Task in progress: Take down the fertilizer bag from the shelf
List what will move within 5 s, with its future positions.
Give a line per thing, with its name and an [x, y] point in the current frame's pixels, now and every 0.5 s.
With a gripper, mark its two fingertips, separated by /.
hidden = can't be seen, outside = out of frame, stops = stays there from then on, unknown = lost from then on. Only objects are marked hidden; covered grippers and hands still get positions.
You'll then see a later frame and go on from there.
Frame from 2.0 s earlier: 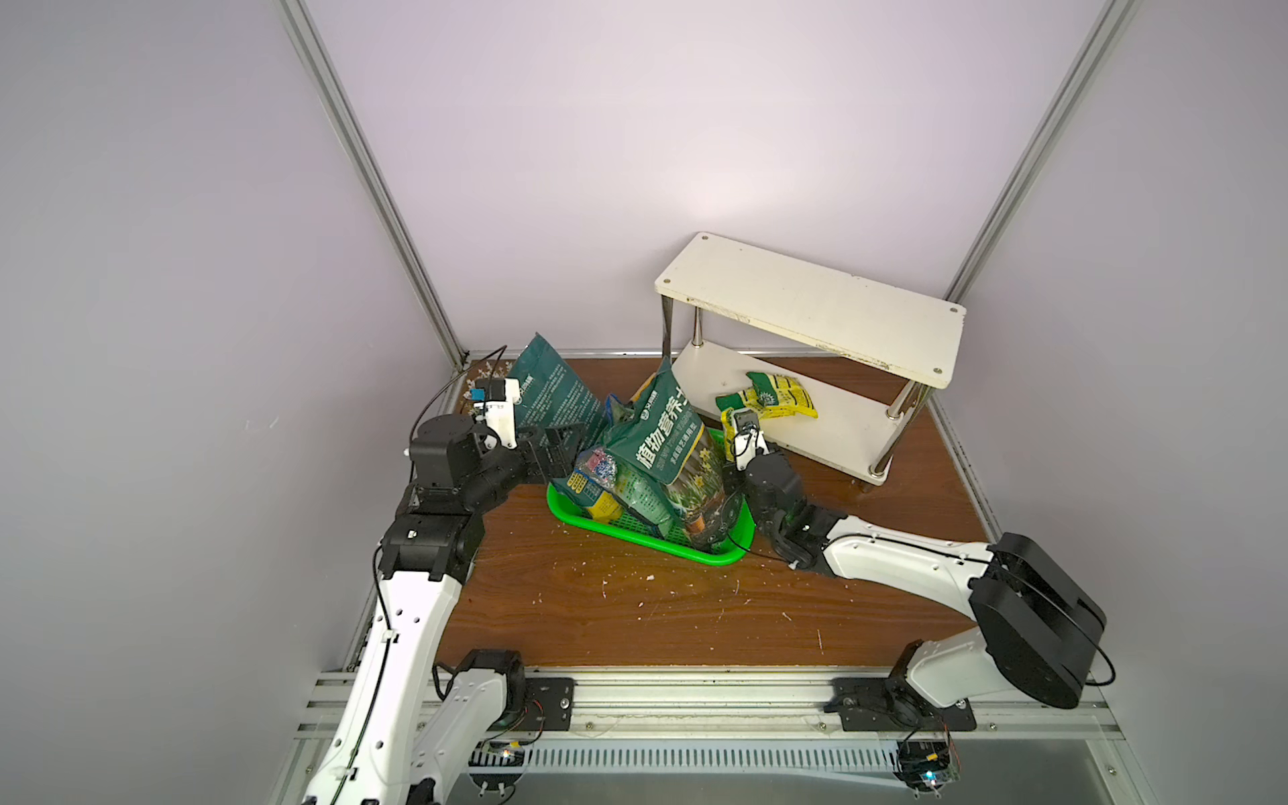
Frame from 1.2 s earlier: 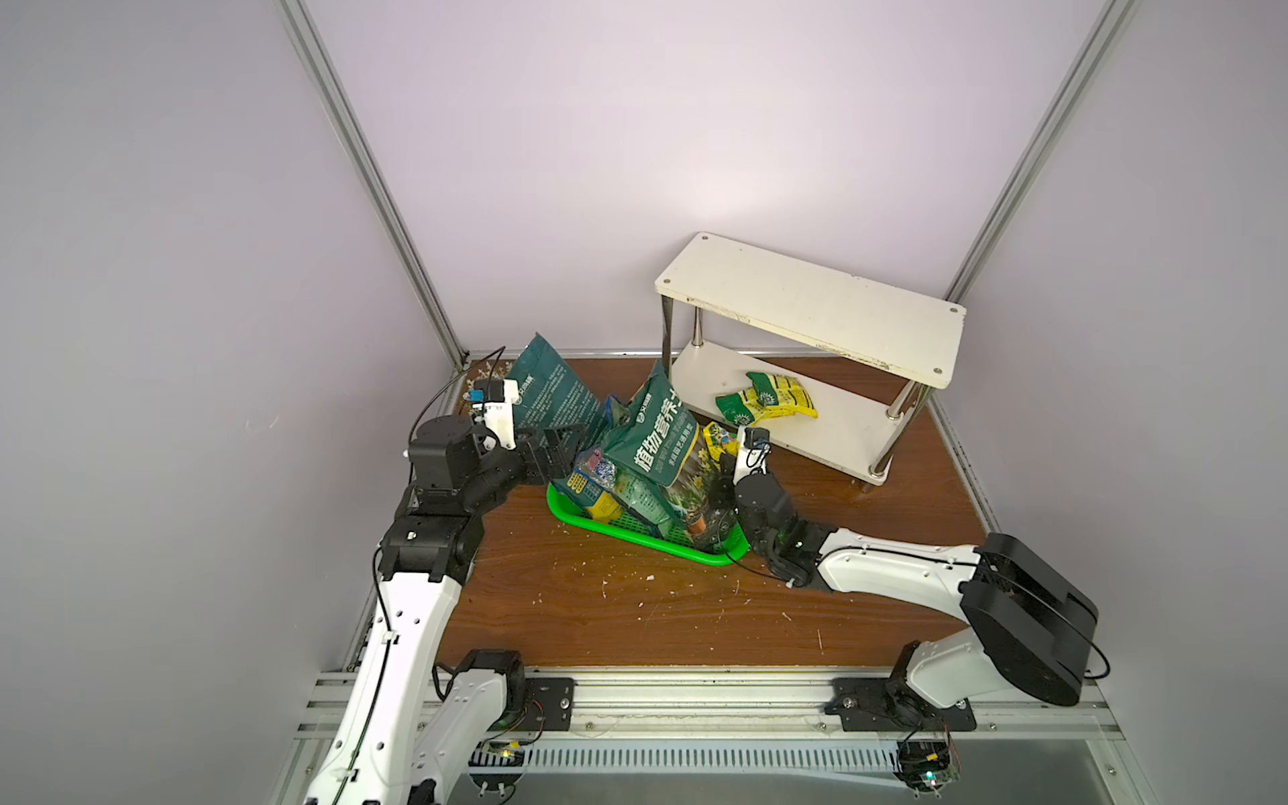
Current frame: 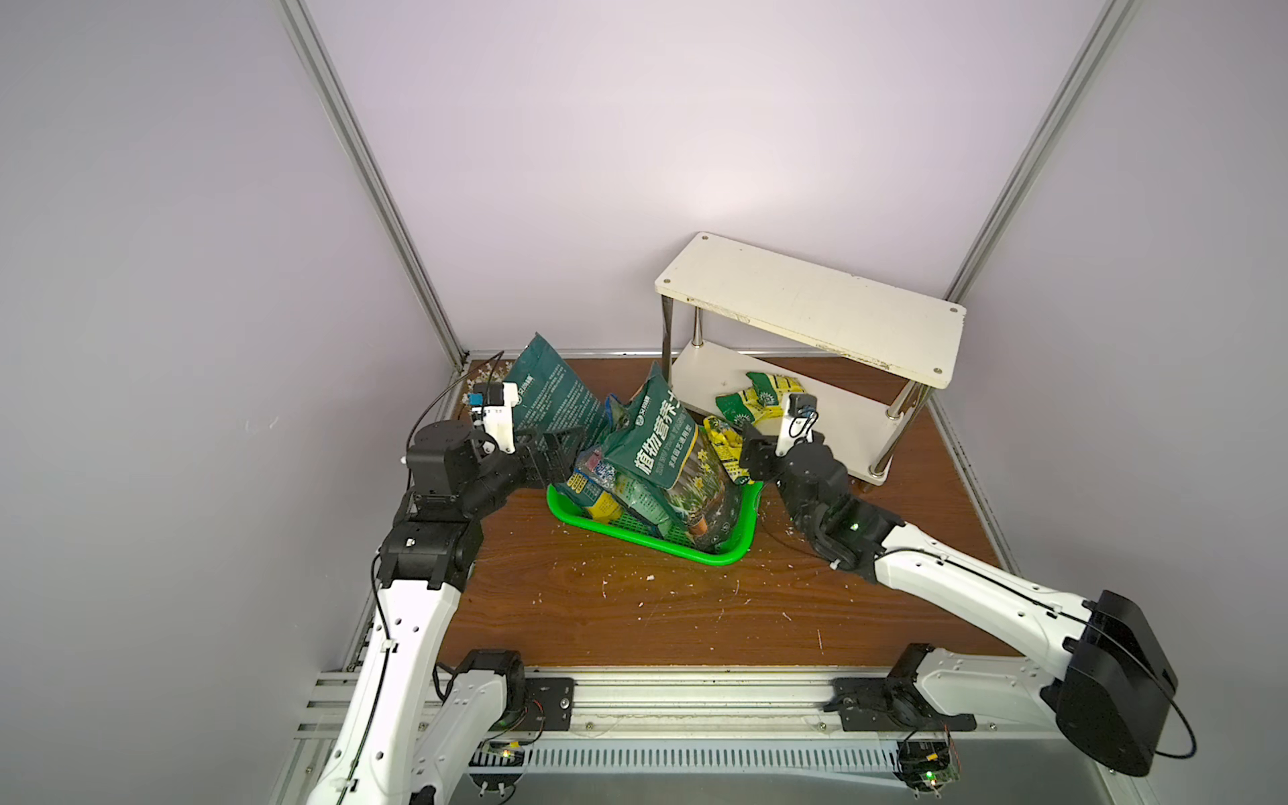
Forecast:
small yellow-green fertilizer bag: [783, 394] [783, 394] [783, 394] [785, 393] [804, 408] [753, 470] [740, 480] [730, 489] [726, 495] [735, 498] [735, 501]
robot's right gripper: [749, 420]/[792, 421] [760, 402]/[791, 395] [751, 402]/[773, 395] [784, 390]/[784, 390] [825, 402]/[825, 402] [774, 455]/[774, 455] [745, 468]/[745, 468] [714, 467]/[714, 467] [708, 463]/[708, 463] [730, 499]/[730, 499] [745, 425]/[794, 425]

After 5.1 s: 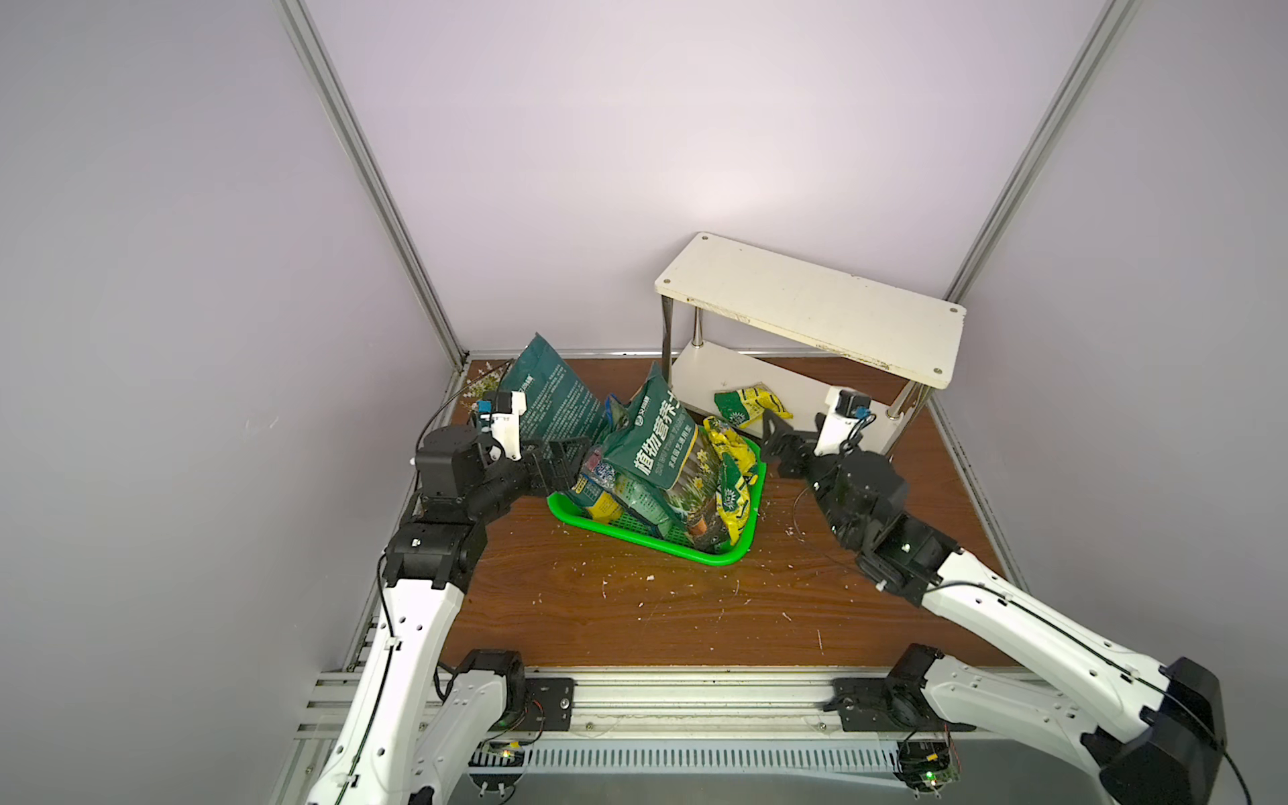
small yellow-green fertilizer bag: [751, 405] [751, 405] [751, 405] [749, 404] [749, 401] [762, 391] [749, 396] [670, 493] [653, 510] stops
robot's left gripper: [546, 440]/[588, 439] [545, 442]/[586, 441] [546, 444]/[587, 443] [546, 445]/[588, 444] [546, 445]/[588, 444] [544, 445]/[585, 443] [541, 445]/[582, 443] [534, 444]/[577, 441] [528, 443]/[572, 439] stops
robot's right gripper: [766, 409]/[816, 413] [746, 418]/[783, 401] [758, 419]/[786, 395] [748, 417]/[772, 389] [745, 396]/[745, 396] [767, 387]/[768, 386] [752, 383]/[753, 382] [685, 484]/[685, 484] [661, 503]/[662, 503] [660, 506]/[660, 506] [657, 535]/[677, 498]

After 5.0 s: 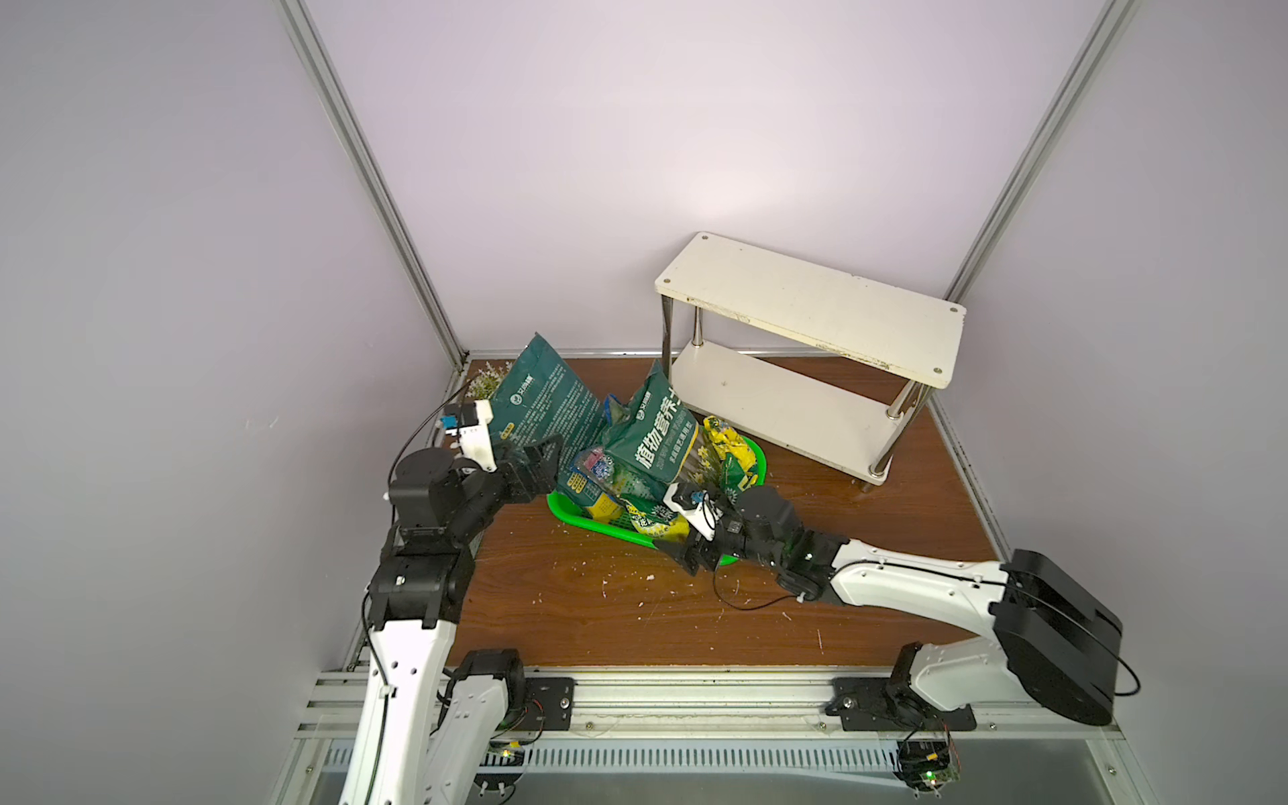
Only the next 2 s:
robot's left gripper: [511, 441]/[557, 434] [449, 499]/[491, 470] [432, 508]/[479, 477] [477, 489]/[526, 477] [494, 468]/[542, 465]
robot's right gripper: [656, 536]/[678, 493] [813, 463]/[870, 453] [855, 489]/[908, 497] [840, 465]/[890, 467] [839, 467]/[889, 469]

